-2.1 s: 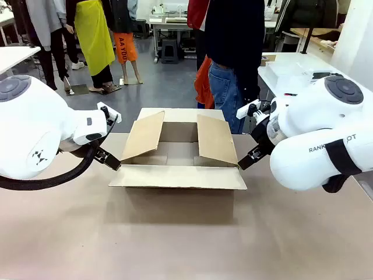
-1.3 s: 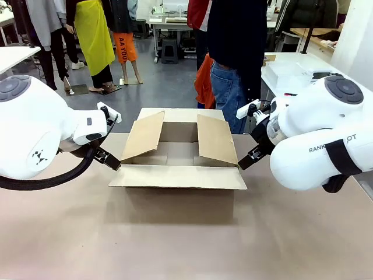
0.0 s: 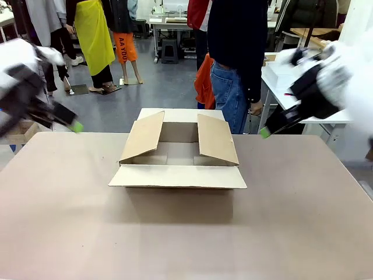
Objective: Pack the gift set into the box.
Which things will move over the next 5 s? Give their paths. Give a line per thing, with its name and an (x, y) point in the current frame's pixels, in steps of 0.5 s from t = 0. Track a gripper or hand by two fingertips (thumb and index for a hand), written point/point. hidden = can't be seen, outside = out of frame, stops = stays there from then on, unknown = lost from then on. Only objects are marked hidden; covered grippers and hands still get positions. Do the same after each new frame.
hand on the right: outside outside outside (286, 49)/(292, 50) (307, 65)/(315, 68) (301, 61)/(311, 62) (277, 60)/(286, 62) outside (281, 64)/(290, 65) outside (300, 47)/(309, 48)
robot's left gripper: (82, 134)/(57, 128) outside outside outside (71, 101)/(60, 119) (125, 116)/(105, 126) (136, 113)/(114, 120) (165, 120)/(138, 122) (174, 129)/(147, 128) (165, 133)/(139, 129) (159, 132)/(133, 126)
robot's right gripper: (284, 126)/(261, 136) (368, 123)/(364, 103) outside outside (284, 131)/(266, 120) (232, 153)/(208, 155) (235, 132)/(213, 133) stops

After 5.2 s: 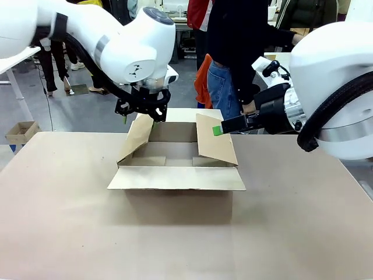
hand on the left: (255, 110)/(249, 113) (255, 111)/(249, 114) (254, 111)/(248, 114) (246, 113)/(241, 116) (240, 115)/(235, 117) outside outside (257, 113)/(252, 116) (254, 113)/(249, 117) (251, 114)/(245, 118) (250, 112)/(246, 115)
hand on the right: (300, 47)/(309, 48) (279, 63)/(288, 63) (279, 68)/(287, 71) outside outside outside outside outside outside outside (301, 94)/(307, 95)
robot's left gripper: (153, 127)/(126, 122) (131, 120)/(102, 117) (108, 119)/(79, 124) (114, 131)/(92, 139) (108, 131)/(84, 139) stops
robot's right gripper: (236, 130)/(215, 131) (236, 130)/(215, 131) (236, 130)/(215, 131) (236, 130)/(215, 131) (235, 148)/(210, 149) (236, 122)/(207, 126) (230, 116)/(201, 121) (214, 125)/(190, 130) (227, 121)/(203, 128) (245, 102)/(218, 109) (271, 116)/(242, 118)

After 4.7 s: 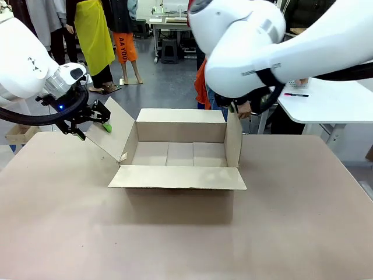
white perforated plastic basket: (288, 74) hidden hidden hidden hidden hidden hidden (265, 96) (258, 92) (219, 85) (198, 108)
grey zippered pencil case: hidden hidden hidden hidden hidden hidden hidden hidden (258, 92) (216, 84) (193, 110)
small white rectangular device: hidden hidden hidden hidden hidden hidden hidden (252, 89) (245, 83) (208, 74) (187, 97)
marker pen: (296, 94) hidden hidden hidden hidden hidden hidden hidden hidden (238, 92) (228, 115)
hand on the left: (250, 114)/(245, 118) (251, 111)/(246, 115) (252, 111)/(247, 114) outside outside outside (247, 79)/(246, 88) (236, 89)/(238, 100) (226, 83)/(227, 96) (188, 72)/(182, 79) (169, 94)/(158, 100)
hand on the right: (298, 83)/(304, 83) outside outside outside outside outside outside outside outside (245, 72)/(248, 82) (234, 97)/(240, 106)
robot's right gripper: (260, 103)/(232, 109) (272, 125)/(244, 124) (276, 135)/(249, 132) stops

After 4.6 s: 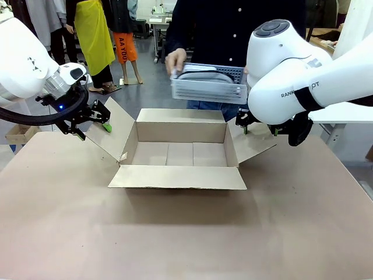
white perforated plastic basket: (210, 83) (195, 114) (181, 144) (178, 150) stops
grey zippered pencil case: (205, 82) (190, 117) (174, 152) (171, 159) stops
small white rectangular device: (199, 72) (184, 104) (169, 135) (166, 142) stops
marker pen: (238, 92) (226, 121) (213, 151) (211, 157) (211, 157) (211, 157) (211, 157) (211, 157) (211, 157) hidden hidden
hand on the left: (179, 70)/(171, 75) (167, 100)/(154, 107) (155, 129)/(137, 139) (157, 89)/(159, 95) outside outside outside outside (127, 115)/(126, 129) (149, 121)/(149, 137) (127, 134)/(131, 155)
hand on the right: (245, 72)/(248, 82) (231, 103)/(237, 112) (217, 135)/(227, 143) (207, 94)/(201, 100) outside (226, 121)/(232, 126) outside outside (250, 114)/(256, 129) (218, 119)/(212, 132) (219, 121)/(222, 129)
robot's left gripper: (109, 131)/(85, 138) (109, 131)/(85, 138) (109, 131)/(85, 138) (109, 131)/(85, 138) (102, 112)/(81, 125) (20, 77)/(26, 107) (3, 95)/(17, 125) (2, 84)/(17, 115) stops
robot's right gripper: (275, 134)/(247, 131) (275, 134)/(247, 131) (275, 134)/(247, 131) (275, 134)/(247, 131) (273, 127)/(245, 121) (312, 112)/(290, 90) (334, 143)/(330, 114) (329, 130)/(321, 101) stops

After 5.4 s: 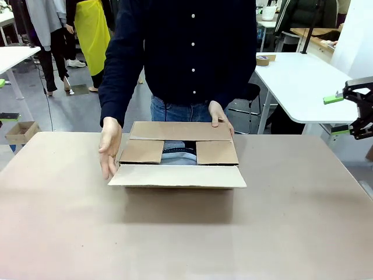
brown cardboard box: (178, 155) (178, 156) (181, 165) (180, 171) stops
hand on the left: (101, 151)/(107, 178) (127, 152)/(125, 171) (143, 139)/(133, 152) (154, 128)/(139, 138) (158, 127)/(143, 138) stops
hand on the right: (215, 126)/(231, 131) (198, 125)/(208, 127) (205, 143)/(213, 147) (216, 158)/(224, 170) (213, 146)/(221, 162) (208, 131)/(219, 146) stops
robot's left gripper: (2, 86)/(17, 116) (2, 86)/(17, 116) (2, 86)/(17, 116) (2, 86)/(17, 116) (11, 87)/(26, 117) (87, 106)/(105, 113) (79, 102)/(98, 92) (81, 104)/(99, 93) (137, 133)/(143, 110) (143, 133)/(148, 112) (158, 157)/(164, 137)
robot's right gripper: (331, 131)/(323, 102) (331, 131)/(323, 102) (331, 131)/(323, 102) (331, 131)/(323, 102) (313, 134)/(302, 108) (235, 122)/(222, 117) (239, 127)/(252, 142) (236, 125)/(249, 143) (193, 133)/(206, 155) (194, 137)/(206, 157) (191, 135)/(199, 154)

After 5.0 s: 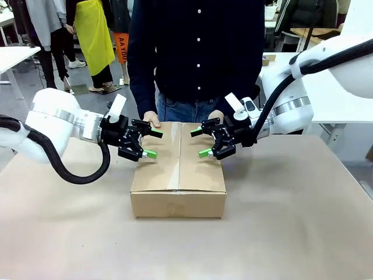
roll of brown packing tape: (262, 61) (262, 61) (262, 61) (262, 61) (262, 61) (262, 61) (262, 62) (259, 67) (218, 78) (196, 83) (196, 77)
hand on the left: (159, 127)/(143, 139) (159, 127)/(143, 139) (159, 127)/(143, 139) (160, 126)/(146, 136) (165, 121)/(157, 124) outside (215, 116)/(210, 121) (232, 87)/(228, 93) (206, 87)/(206, 94) (188, 85)/(189, 89) (188, 87)/(189, 95)
hand on the right: (208, 131)/(219, 145) (208, 131)/(219, 145) (208, 131)/(219, 145) (208, 128)/(217, 140) (212, 117)/(218, 119) (238, 95)/(243, 97) (250, 58)/(256, 56) (256, 61)/(264, 61) (215, 72)/(226, 79) (188, 78)/(201, 89) (192, 66)/(204, 81)
robot's right gripper: (191, 135)/(199, 154) (196, 139)/(201, 156) stops

